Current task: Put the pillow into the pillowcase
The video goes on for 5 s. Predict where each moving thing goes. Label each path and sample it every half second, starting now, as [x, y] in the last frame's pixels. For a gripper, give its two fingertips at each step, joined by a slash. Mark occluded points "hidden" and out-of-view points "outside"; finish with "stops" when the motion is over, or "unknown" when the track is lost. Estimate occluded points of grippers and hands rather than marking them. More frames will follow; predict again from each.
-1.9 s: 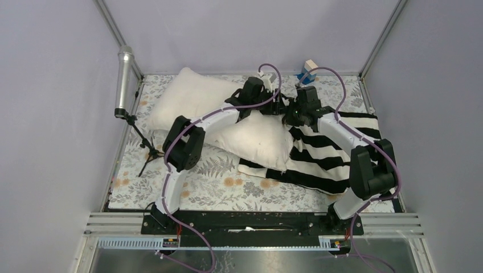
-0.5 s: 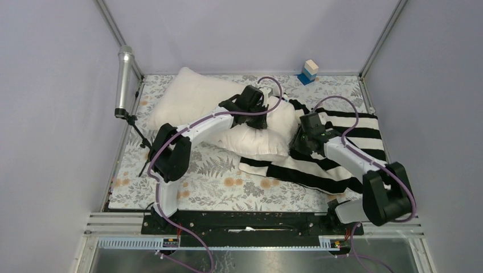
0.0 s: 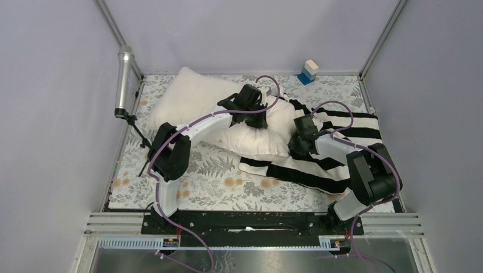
white pillow: [222, 115] [223, 116] [225, 117] [226, 118] [226, 118] [226, 118] [226, 118] [225, 118] [228, 116] [231, 115] [235, 113]
black and white striped pillowcase: [323, 151] [326, 149] [329, 148] [332, 146] [331, 145] [330, 145] [328, 145] [331, 146] stops
robot's left gripper: [265, 126]/[265, 126] [273, 117]/[273, 117] [278, 126]/[278, 126] [276, 141]/[276, 141] [275, 142]/[276, 142] [275, 142]/[276, 142] [278, 138]/[280, 138] [249, 138]/[268, 141] [256, 142]/[256, 142] [261, 140]/[262, 140] [264, 135]/[264, 135]
robot's right gripper: [289, 147]/[293, 150] [293, 142]/[293, 142] [280, 137]/[280, 137] [274, 129]/[289, 131] [297, 110]/[305, 112] [296, 100]/[296, 100] [284, 106]/[284, 106] [282, 98]/[293, 102] [280, 132]/[293, 134] [286, 150]/[296, 151] [274, 144]/[274, 144]

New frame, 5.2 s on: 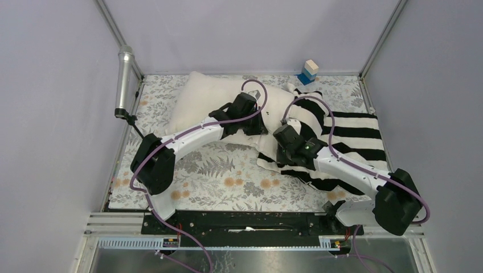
white pillow: [237, 112] [238, 112] [240, 112] [242, 112] [243, 112] [243, 112] [243, 112] [243, 111] [240, 110] [233, 117] [245, 106]
black and white striped pillowcase: [332, 145] [333, 144] [333, 143] [333, 142] [334, 142] [334, 141] [334, 141] [334, 140] [332, 140] [326, 141] [313, 124]
robot's left gripper: [266, 132]/[267, 132] [269, 129]/[269, 129] [272, 132]/[273, 132] [273, 132]/[273, 132] [276, 131]/[277, 131] [256, 129]/[267, 130] [227, 152]/[248, 152] [212, 133]/[230, 131] [223, 121]/[223, 121] [232, 85]/[232, 85] [234, 80]/[234, 80]
robot's right gripper: [279, 157]/[279, 157] [278, 137]/[279, 137] [285, 148]/[299, 149] [287, 147]/[287, 147] [290, 142]/[290, 142] [282, 136]/[302, 137] [284, 145]/[305, 144] [289, 141]/[293, 141] [287, 128]/[287, 128] [285, 101]/[285, 101] [267, 73]/[287, 76]

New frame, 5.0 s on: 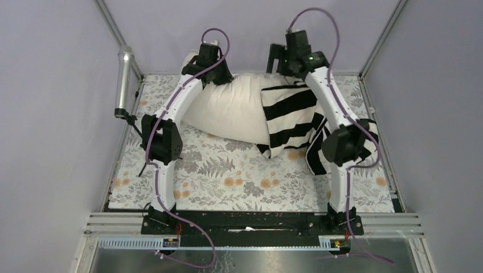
white pillow: [246, 105] [247, 103] [245, 102] [248, 96] [252, 91] [257, 97] [262, 109] [255, 136] [257, 136] [261, 134] [261, 116]
black and white striped pillowcase: [312, 123] [316, 122] [318, 121] [318, 118] [318, 116] [315, 113] [308, 108] [305, 153] [305, 153] [307, 152] [304, 117]
robot's left gripper: [234, 80]/[234, 80] [238, 82]/[238, 82] [231, 83]/[244, 77] [195, 95]/[216, 88] [195, 98]/[211, 93] [208, 96]/[208, 96] [230, 119]/[231, 119] [207, 126]/[208, 126] [208, 126]/[209, 126] [215, 134]/[215, 134] [219, 137]/[220, 137]
robot's right gripper: [267, 70]/[288, 73] [280, 87]/[303, 91] [265, 125]/[285, 125] [277, 112]/[283, 113] [269, 111]/[287, 112] [280, 113]/[288, 113] [245, 107]/[245, 107] [245, 129]/[268, 127] [289, 100]/[311, 108] [277, 115]/[299, 117] [282, 93]/[282, 93]

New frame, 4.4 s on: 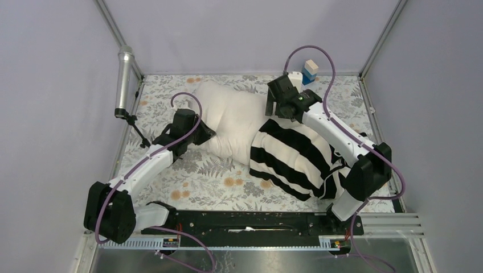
white pillow: [261, 136] [261, 118] [256, 107] [245, 107] [227, 112] [226, 113] [227, 114] [226, 114] [235, 126] [245, 138] [252, 139]
black and white striped pillowcase: [308, 157] [304, 122] [298, 97] [289, 91] [271, 100] [270, 101] [272, 101] [272, 100] [287, 123] [304, 147] [326, 139]
robot's left gripper: [215, 134]/[215, 134] [218, 136]/[219, 136] [217, 123]/[218, 123] [210, 118]/[211, 118] [185, 123]/[185, 122] [184, 126]/[185, 126] [190, 129]/[190, 128] [191, 128]/[191, 128] [193, 127]/[193, 127] [212, 114]/[212, 114] [223, 123]/[224, 123]
robot's right gripper: [274, 111]/[296, 114] [292, 102]/[292, 102] [236, 97]/[236, 97] [243, 76]/[266, 76] [298, 96]/[320, 102] [287, 103]/[306, 109] [258, 106]/[274, 105] [237, 123]/[258, 117] [255, 122]/[256, 121] [232, 106]/[233, 105] [248, 98]/[250, 98]

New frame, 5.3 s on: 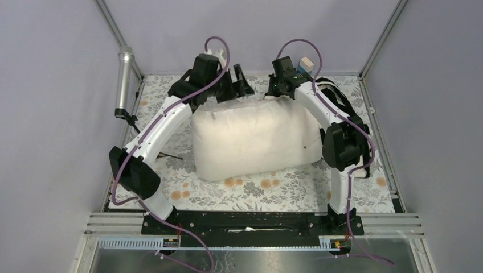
white pillow: [256, 137] [249, 125] [248, 119] [248, 120] [249, 121] [248, 127] [246, 139] [246, 141] [242, 137] [235, 133] [234, 131]
black and white striped pillowcase: [343, 126] [333, 122] [325, 121] [323, 118] [320, 113] [317, 119] [318, 140] [320, 143] [317, 137] [303, 115] [304, 109]
robot's left gripper: [237, 97]/[253, 92] [203, 110]/[225, 105] [200, 128]/[220, 122] [189, 124]/[209, 116] [204, 120]/[205, 120] [213, 116]/[214, 115] [201, 136]/[221, 131] [258, 132]/[278, 138] [256, 120]/[265, 120] [253, 112]/[268, 113] [273, 118]/[291, 128]
robot's right gripper: [267, 100]/[268, 100] [259, 67]/[280, 69] [286, 87]/[305, 87] [301, 99]/[317, 100] [312, 105]/[312, 105] [261, 99]/[261, 99] [276, 125]/[291, 124] [294, 128]/[318, 131] [288, 117]/[300, 118] [279, 101]/[301, 103] [299, 126]/[315, 130]

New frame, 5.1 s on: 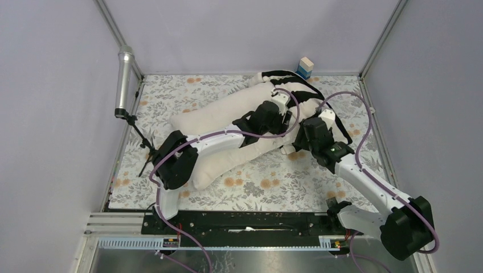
black and white striped pillowcase: [305, 109] [305, 107] [301, 106] [300, 114] [300, 123] [301, 127] [303, 127] [302, 123] [303, 126] [298, 118] [297, 123]
robot's left gripper: [275, 120]/[286, 125] [278, 116]/[279, 116] [276, 113]/[277, 113] [273, 108]/[274, 108] [269, 136]/[269, 136] [269, 139]/[270, 138] [268, 141]/[269, 141] [271, 146]/[272, 146] [271, 145]/[274, 146] [234, 116]/[257, 115] [238, 122]/[238, 122]
robot's right gripper: [298, 137]/[312, 140] [297, 125]/[308, 128] [305, 117]/[305, 117] [267, 133]/[267, 133] [269, 111]/[284, 113] [273, 97]/[286, 98] [283, 92]/[293, 92] [267, 76]/[267, 76] [263, 98]/[263, 98] [267, 80]/[267, 80] [260, 94]/[281, 94]

